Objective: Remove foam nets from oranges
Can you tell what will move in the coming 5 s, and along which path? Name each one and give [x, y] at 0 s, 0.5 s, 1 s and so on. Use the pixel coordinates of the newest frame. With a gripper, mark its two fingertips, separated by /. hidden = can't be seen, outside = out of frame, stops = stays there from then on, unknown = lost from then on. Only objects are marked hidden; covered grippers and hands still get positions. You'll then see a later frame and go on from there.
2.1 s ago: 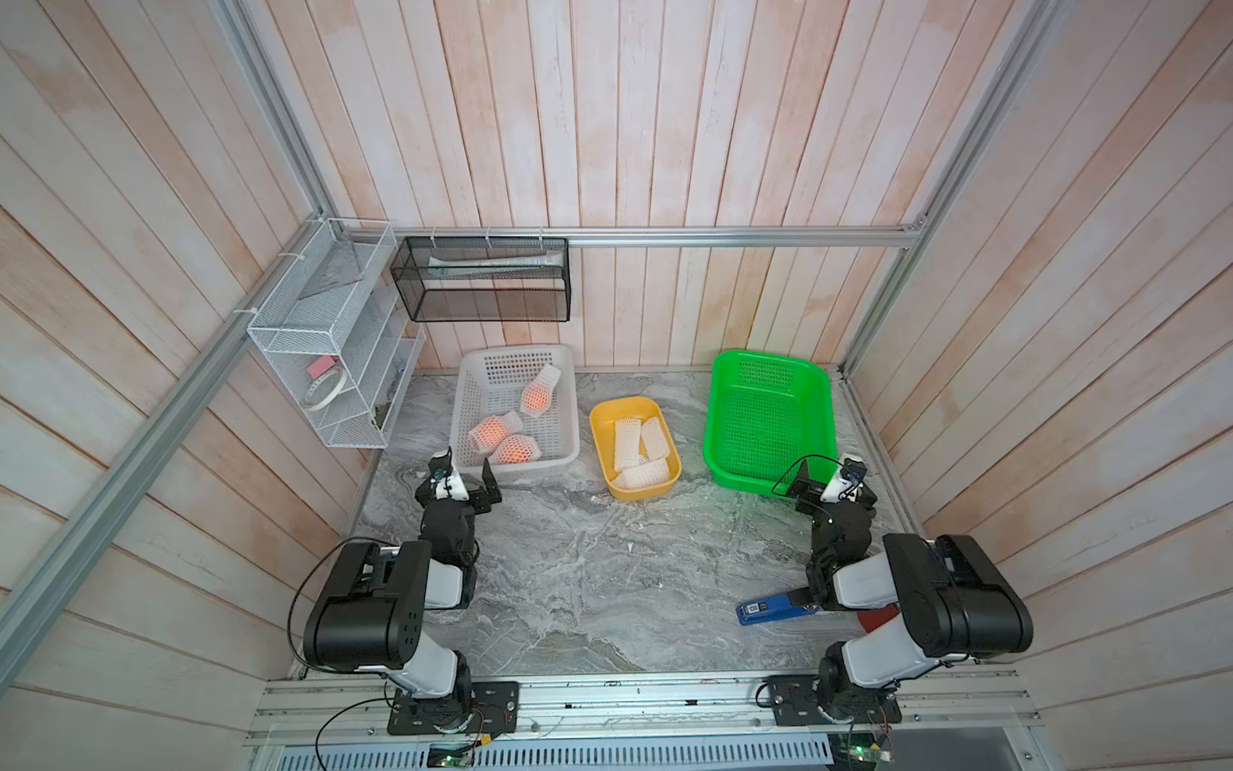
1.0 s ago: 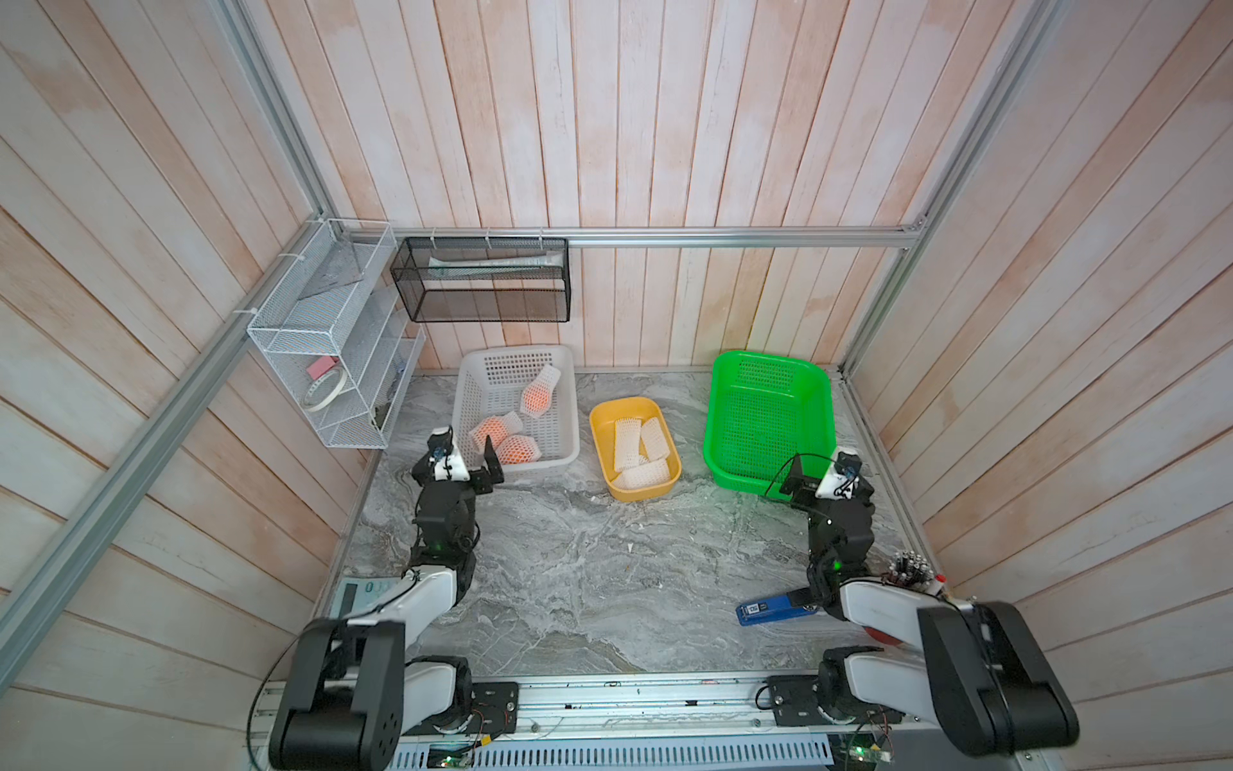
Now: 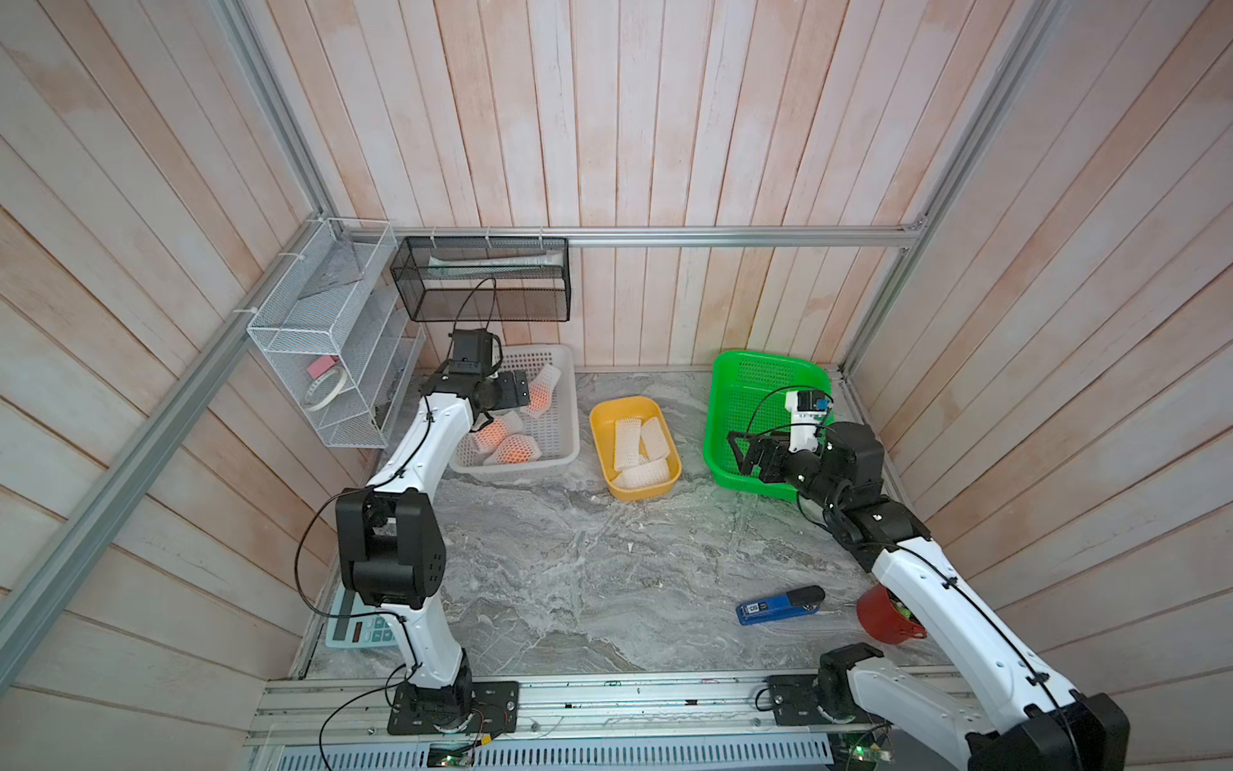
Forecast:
orange: [516, 449] [516, 449] [516, 449] [518, 451] [518, 451] hidden [662, 507] [669, 556] [663, 565] stops
white foam net: [514, 451] [514, 451] [514, 451] [516, 453] [516, 453] hidden [662, 506] [669, 554] [663, 563] stops
robot's left gripper: [478, 396]/[523, 389] [487, 441]/[531, 431] [498, 459]/[539, 447] [496, 460]/[535, 449] [499, 439]/[536, 431] [548, 402]/[591, 411] [644, 497]/[677, 527] [653, 538]/[681, 574] [641, 520]/[681, 554] [593, 563]/[629, 541] [590, 562]/[621, 535]
robot's right gripper: [731, 434]/[770, 435] [724, 442]/[762, 441] [725, 446]/[762, 443] [724, 450]/[760, 446] [724, 447]/[761, 443] [740, 429]/[775, 438] [746, 469]/[782, 482] [742, 492]/[777, 506] [717, 513]/[746, 526] [674, 531]/[700, 537] [648, 532]/[677, 525]

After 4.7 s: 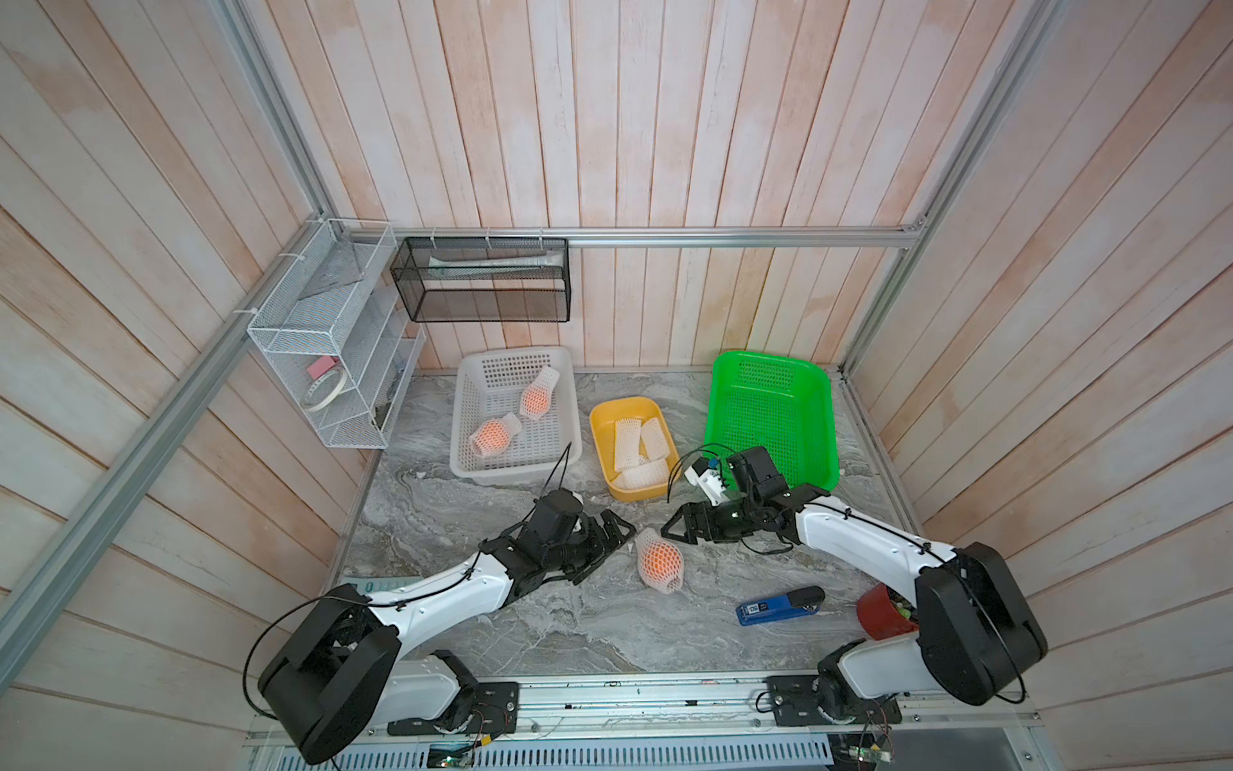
orange: [661, 563] [661, 565] [661, 566] [671, 548] [684, 534] [683, 531] [672, 530] [669, 533] [664, 542] stops
white foam net: [659, 561] [661, 563] [661, 564] [670, 543] [682, 527] [682, 525] [672, 522] [669, 526] [664, 534] stops
robot's left gripper: [603, 558]/[634, 531] [586, 558]/[617, 533] [578, 566]/[609, 541] [590, 550]/[620, 526] [616, 505]/[644, 487] [639, 507]/[658, 492] [657, 508]/[666, 487] [631, 492]/[653, 499] [632, 494]/[652, 528] [656, 515]/[664, 538] [667, 531]/[667, 531]
robot's right gripper: [663, 532]/[691, 532] [645, 547]/[677, 537] [636, 561]/[671, 545] [658, 561]/[679, 552] [673, 529]/[697, 518] [669, 532]/[692, 513] [663, 537]/[684, 516] [660, 540]/[680, 517] [653, 551]/[670, 525] stops

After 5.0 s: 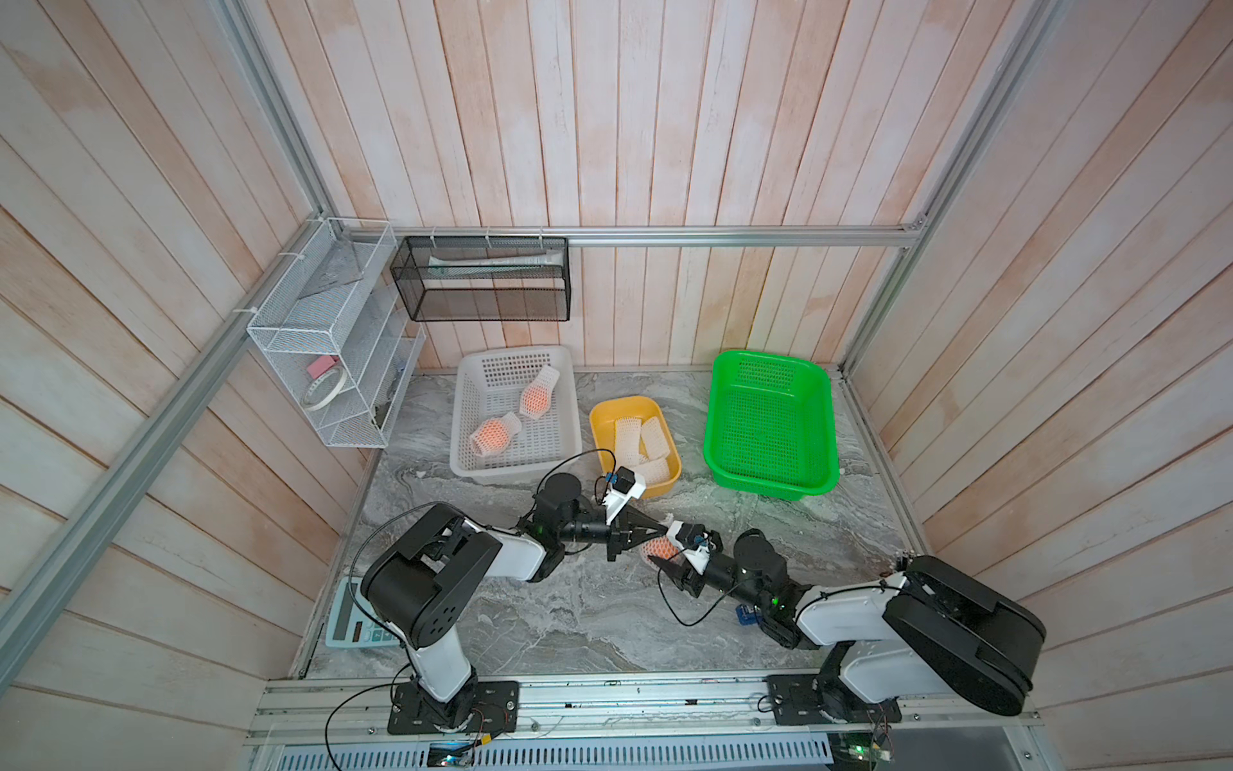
robot's left gripper: [667, 531]/[667, 531] [671, 517]/[671, 518] [668, 515]/[669, 516] [663, 519]/[663, 519] [670, 532]/[670, 533] [669, 528]/[669, 528] [636, 494]/[658, 533] [641, 532]/[653, 572] [641, 523]/[655, 561] [654, 535]/[656, 544] [657, 534]/[657, 535]
robot's right gripper: [650, 555]/[666, 528] [656, 545]/[677, 515] [664, 553]/[682, 523] [665, 556]/[684, 527] [651, 546]/[670, 521] [655, 536]/[656, 534] [663, 521]/[664, 520] [665, 532]/[666, 530] [659, 542]/[660, 540] stops

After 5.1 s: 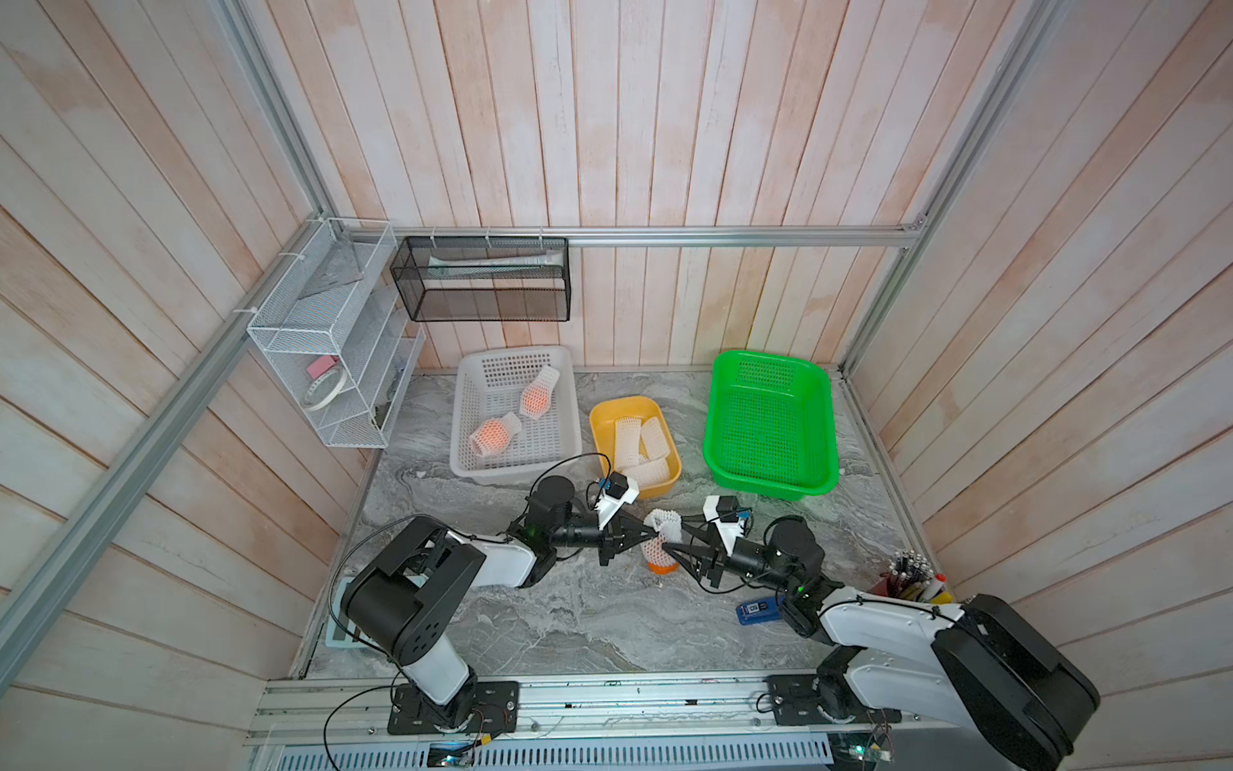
orange: [661, 557] [661, 536] [640, 528] [630, 528] [622, 527] [622, 522] [690, 465] [748, 437] [750, 443] [736, 460] [732, 465]
white foam net: [661, 540] [650, 505] [634, 409] stops
robot's left gripper: [657, 532]/[658, 533] [649, 514]/[650, 515] [629, 413]/[630, 414] [622, 429]/[635, 425] [601, 411]/[629, 398] [557, 377]/[587, 364] [500, 399]/[534, 383] [502, 404]/[536, 385] [494, 409]/[531, 391] [490, 409]/[530, 395] [508, 395]/[546, 385]
robot's right gripper: [663, 545]/[673, 521] [668, 557]/[680, 537] [661, 536]/[688, 516] [631, 540]/[658, 522] [609, 539]/[635, 523] [612, 537]/[633, 524] [666, 486]/[691, 478] [745, 420]/[772, 427] [745, 435]/[771, 446] [745, 416]/[777, 427] [718, 410]/[748, 414]

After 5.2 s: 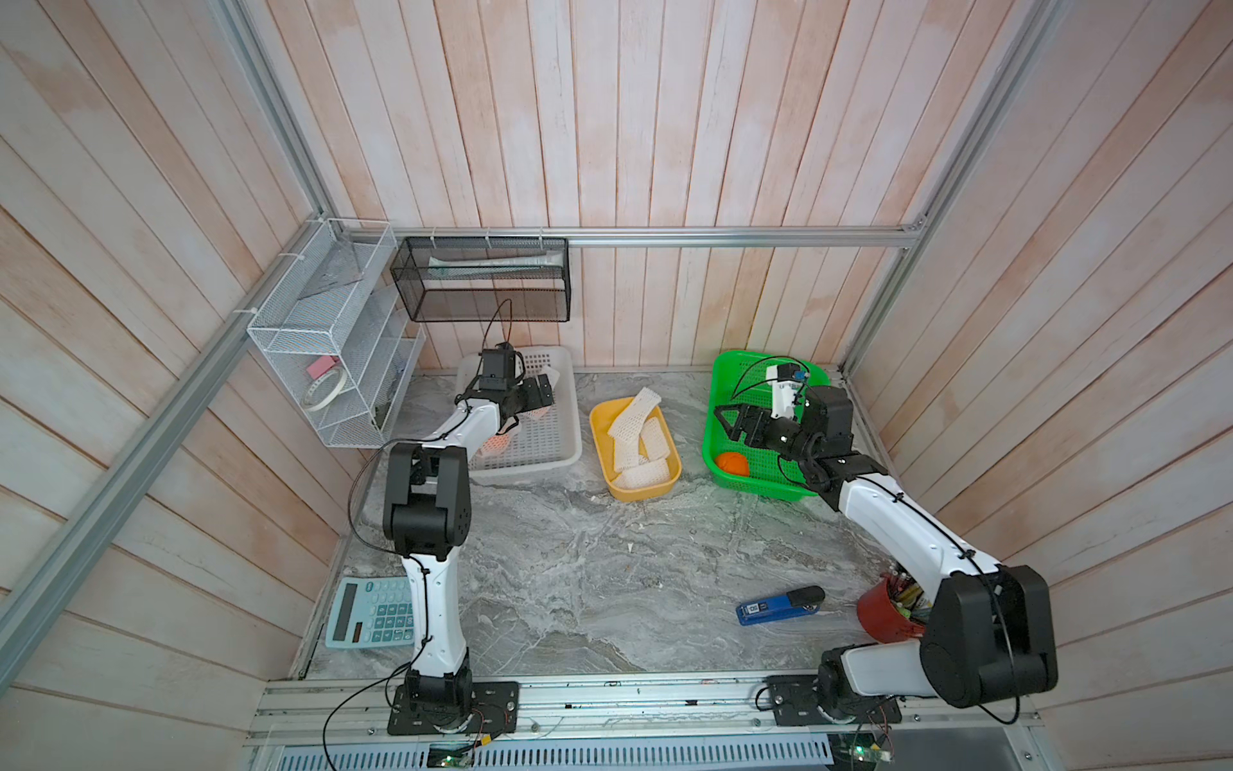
orange: [536, 399] [536, 399] [538, 396] [541, 384] [549, 377] [593, 426] [626, 487] [635, 513] [641, 526] [648, 539] [649, 551]
white foam net: [541, 391] [541, 391] [544, 388] [547, 373] [554, 364] [600, 414] [633, 472] [640, 499] [645, 514] [649, 529] [648, 539]
robot's left gripper: [513, 398]/[550, 389] [516, 398]/[552, 390] [530, 401]/[553, 397] [539, 392]/[559, 388] [541, 364]/[560, 365] [598, 435]/[613, 439] [632, 486]/[644, 491] [639, 509]/[649, 515] [635, 520]/[652, 529] [619, 519]/[636, 538] [620, 530]/[639, 559]
robot's right gripper: [716, 409]/[744, 414] [714, 407]/[740, 411] [713, 406]/[738, 411] [712, 401]/[735, 406] [674, 405]/[694, 403] [641, 437]/[661, 423] [636, 486]/[658, 470] [639, 496]/[661, 483] [643, 498]/[644, 497] [655, 521]/[656, 520] [649, 532]/[650, 530]

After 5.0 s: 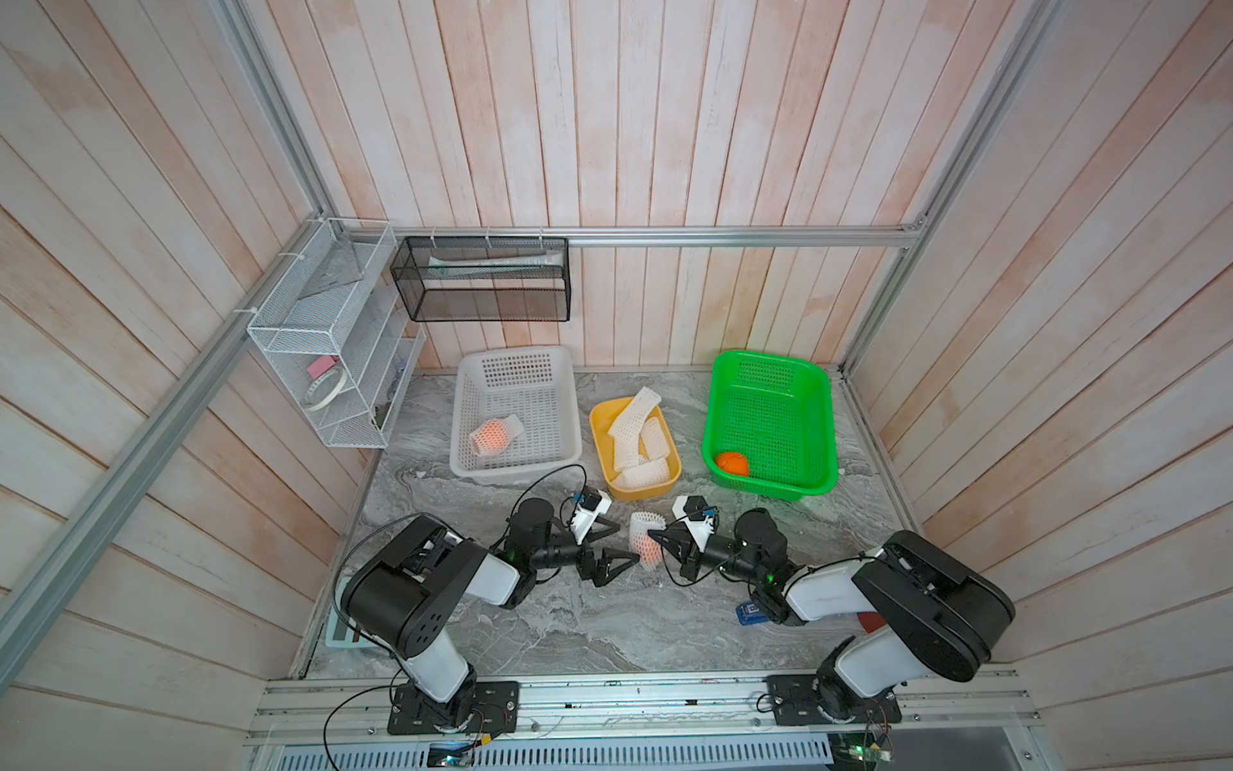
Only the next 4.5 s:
orange: [649, 551] [651, 538] [652, 533] [645, 534] [645, 543] [644, 543] [644, 544] [644, 544] [646, 538] [652, 525]
white foam net: [647, 540] [645, 534] [646, 530] [644, 529] [642, 533] [636, 476] [639, 443] [648, 445] stops
robot's left gripper: [620, 529]/[639, 559] [628, 526]/[641, 553] [641, 536]/[643, 541] [640, 538]/[641, 538] [640, 540]/[640, 541] [635, 486]/[635, 486] [631, 436]/[632, 436] [618, 431]/[636, 424] [603, 395]/[622, 390] [554, 411]/[577, 406]
robot's right gripper: [649, 533]/[649, 531] [642, 544]/[642, 543] [642, 543]/[643, 542] [642, 538]/[645, 524] [651, 540]/[660, 519] [675, 530]/[692, 505] [658, 562]/[680, 542] [643, 560]/[670, 537] [634, 550]/[660, 529] [638, 538]/[656, 524]

